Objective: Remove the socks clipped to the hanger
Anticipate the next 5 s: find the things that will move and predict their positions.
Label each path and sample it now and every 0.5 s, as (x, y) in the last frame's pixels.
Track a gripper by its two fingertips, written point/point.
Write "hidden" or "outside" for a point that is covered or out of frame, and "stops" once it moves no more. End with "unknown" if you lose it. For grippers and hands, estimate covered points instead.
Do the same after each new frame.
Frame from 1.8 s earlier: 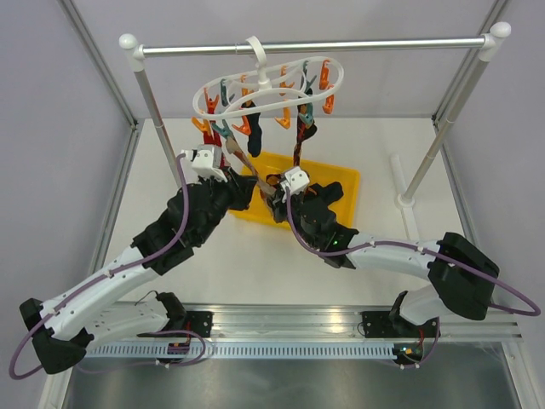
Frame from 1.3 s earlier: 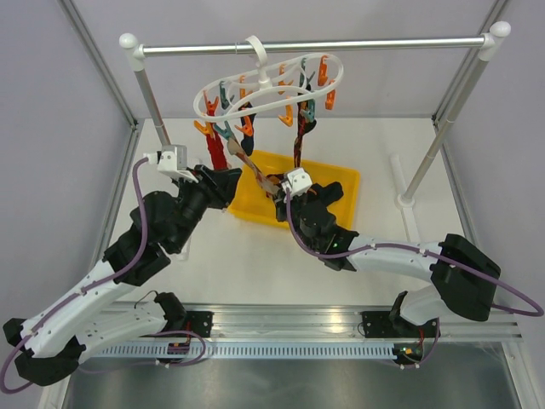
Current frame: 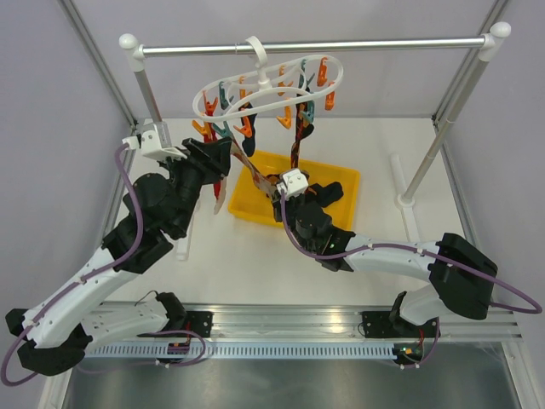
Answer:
brown argyle sock: (256, 174) (256, 174) (257, 174) (257, 175) (272, 185) (296, 189) (301, 189) (292, 197) (285, 199) stops
red and white sock: (215, 170) (219, 170) (219, 170) (218, 170) (218, 168) (221, 170) (224, 172) (224, 171) (224, 171) (223, 171) (229, 170)
red and white sock: (216, 148) hidden hidden hidden (228, 148) hidden hidden hidden hidden hidden hidden
robot's left gripper: (214, 141)/(229, 137) (219, 132)/(235, 127) (221, 130)/(238, 126) (222, 122)/(234, 119) (229, 118)/(229, 118) (232, 118)/(232, 118) (236, 119)/(236, 119) (236, 119)/(236, 119) (236, 119)/(236, 119) stops
robot's right gripper: (271, 188)/(271, 188) (271, 189)/(271, 189) (271, 190)/(271, 190) (271, 190)/(271, 190) (274, 190)/(274, 190) (309, 162)/(309, 162) (331, 159)/(331, 159) (296, 178)/(307, 176) (277, 186)/(289, 182) (270, 193)/(281, 190) (270, 183)/(285, 179)

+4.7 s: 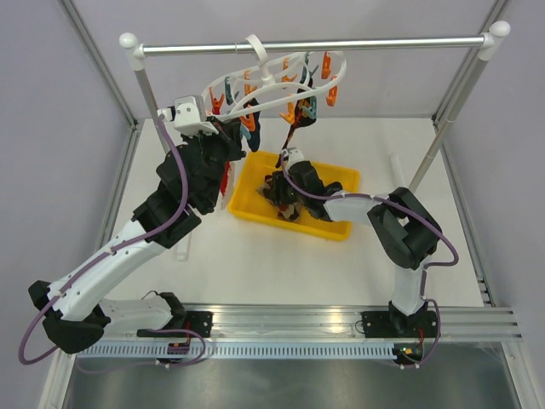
white clip hanger: (272, 88) (279, 84) (283, 81) (287, 79) (296, 82) (299, 88) stops
red and white sock: (223, 171) (232, 169) (236, 167) (239, 166) (243, 167) (244, 168) (242, 164) (242, 165) (243, 166) (246, 171) (251, 181)
navy sock: (253, 126) (257, 122) (261, 120) (265, 119) (272, 125) (276, 138) (280, 130) (280, 129) (278, 129) stops
black, red and orange argyle sock: (296, 127) (305, 126) (305, 125) (306, 123) (322, 125) (325, 136) stops
robot's left gripper: (236, 119)/(236, 119) (242, 120)/(242, 120) (250, 119)/(250, 119) (253, 119)/(253, 119) (260, 123)/(261, 123) (254, 139)/(267, 143) (239, 150)/(252, 156) (221, 148)/(235, 147) (233, 137)/(249, 135) (230, 123)/(246, 121) (228, 118)/(238, 116)
robot's right gripper: (270, 193)/(282, 190) (264, 186)/(278, 180) (242, 207)/(263, 193) (226, 192)/(247, 181) (242, 185)/(242, 185) (245, 183)/(245, 183) stops

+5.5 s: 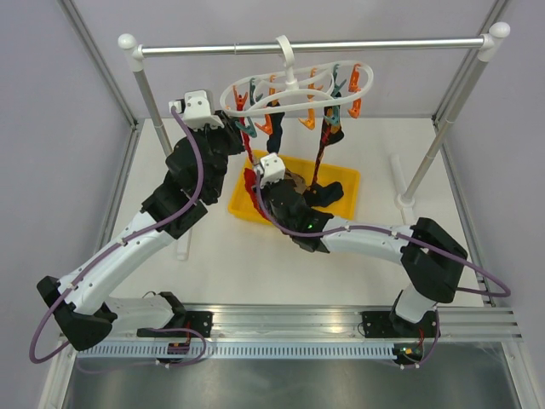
red and white sock: (256, 192) (288, 196) (301, 201) (306, 208) stops
robot's left gripper: (230, 116)/(235, 115) (230, 116)/(236, 115) (230, 116)/(236, 115) (231, 116)/(237, 115) (232, 116)/(238, 115) (233, 116)/(239, 115) (238, 118)/(243, 118) (239, 119)/(245, 119) (240, 121)/(246, 120) (230, 127)/(249, 126) (222, 140)/(232, 139)
robot's right gripper: (258, 179)/(258, 179) (302, 175)/(302, 175) (311, 190)/(328, 190) (322, 187)/(331, 187) (314, 182)/(327, 182) (283, 188)/(299, 184) (241, 181)/(263, 171) (237, 178)/(260, 169) (244, 166)/(249, 164) (251, 169)/(251, 169) (257, 173)/(257, 173)

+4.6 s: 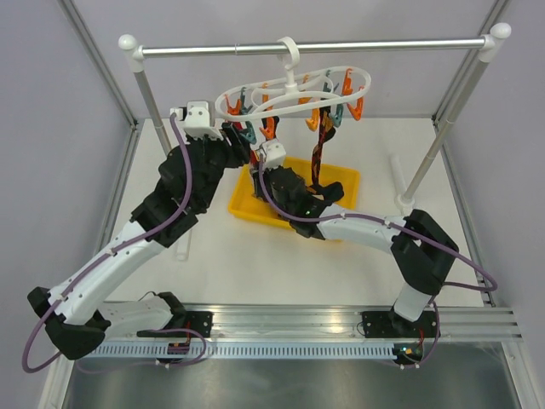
white clip hanger: (293, 95) (294, 92) (301, 92) (302, 92) (295, 95) (295, 95) (295, 95) (294, 95) (292, 95) (296, 96) (304, 95)
red and white sock: (250, 152) (253, 153) (259, 159) (264, 163) (261, 164) (258, 172) (262, 175) (264, 180) (265, 181) (271, 181) (285, 182)
navy sock: (269, 132) (269, 131) (280, 133) (277, 135) (268, 133) (272, 138) (269, 141) (264, 141) (266, 143) (271, 148) (278, 154)
black, red and orange argyle sock: (322, 142) (321, 138) (328, 136) (325, 140) (322, 139) (321, 140) (315, 139) (303, 141) (300, 140) (287, 141) (274, 133)
robot's left gripper: (229, 129)/(248, 129) (220, 141)/(228, 141) (230, 142)/(241, 141) (229, 132)/(246, 129) (206, 150)/(225, 149) (208, 160)/(227, 159) (201, 123)/(219, 116) (211, 111)/(227, 104) (226, 101)/(239, 97) (239, 106)/(253, 105) (269, 116)/(283, 119)
robot's right gripper: (253, 169)/(253, 169) (258, 174)/(258, 174) (265, 180)/(265, 180) (271, 184)/(271, 184) (269, 189)/(269, 189) (264, 206)/(264, 206) (274, 210)/(274, 210) (275, 217)/(275, 217) (276, 217)/(276, 217) (278, 212)/(278, 212) (279, 211)/(279, 211)

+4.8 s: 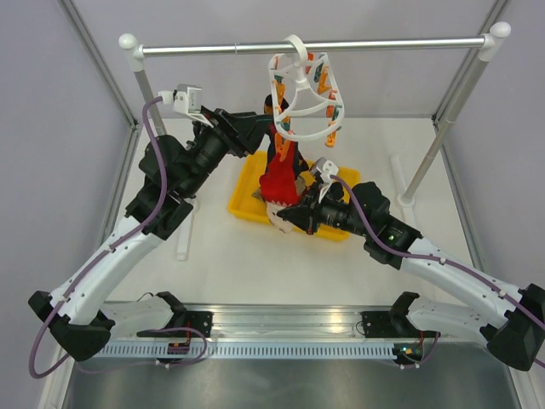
red and white sock: (280, 182) (292, 182) (293, 183) (292, 184) (290, 186) (293, 187) (293, 187) (291, 188) (311, 214) (314, 210) (325, 209)
black, red and orange argyle sock: (280, 135) (263, 131) (258, 132) (267, 130) (271, 130) (272, 130) (269, 128) (272, 126) stops
robot's left gripper: (257, 113)/(271, 115) (273, 118)/(289, 121) (260, 121)/(275, 125) (263, 137)/(278, 146) (273, 143)/(288, 155) (279, 135)/(294, 147) (284, 138)/(288, 142) stops
robot's right gripper: (279, 211)/(279, 211) (284, 210)/(284, 210) (285, 213)/(285, 212) (286, 214)/(286, 213) (286, 215)/(287, 215) (289, 216)/(289, 216) (290, 216)/(290, 216) (292, 214)/(292, 214) (302, 205)/(302, 205) (306, 193)/(306, 193) (303, 190)/(319, 188)

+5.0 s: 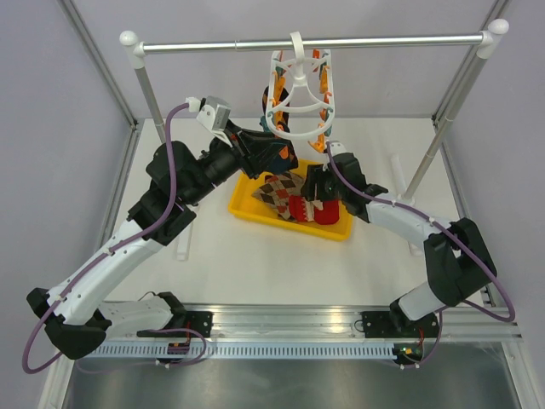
white clip hanger: (301, 93) (301, 91) (302, 88) (304, 85) (305, 80) (305, 78) (305, 78) (305, 78) (302, 82) (312, 89) (313, 93)
navy sock: (280, 152) (280, 152) (279, 152) (280, 152) (281, 153) (282, 153) (282, 153) (287, 151) (298, 147) (304, 151) (306, 154)
black, red and orange argyle sock: (275, 126) (274, 125) (273, 123) (272, 120) (272, 115) (271, 113) (273, 112) (272, 113) (269, 117) (279, 139) (262, 131)
robot's left gripper: (281, 135)/(286, 138) (282, 135)/(286, 138) (284, 136)/(289, 139) (287, 136)/(291, 139) (289, 135)/(294, 138) (292, 136)/(297, 139) (292, 136)/(297, 138) (294, 136)/(298, 138) (290, 136)/(300, 140) (272, 145)/(285, 149) (266, 139)/(282, 143)
robot's right gripper: (303, 190)/(320, 188) (303, 183)/(323, 181) (289, 192)/(310, 186) (278, 189)/(300, 181) (273, 176)/(292, 170) (271, 168)/(287, 164) (273, 162)/(288, 159) (280, 157)/(281, 157) (294, 157)/(294, 157) (305, 161)/(305, 161) (307, 158)/(307, 158)

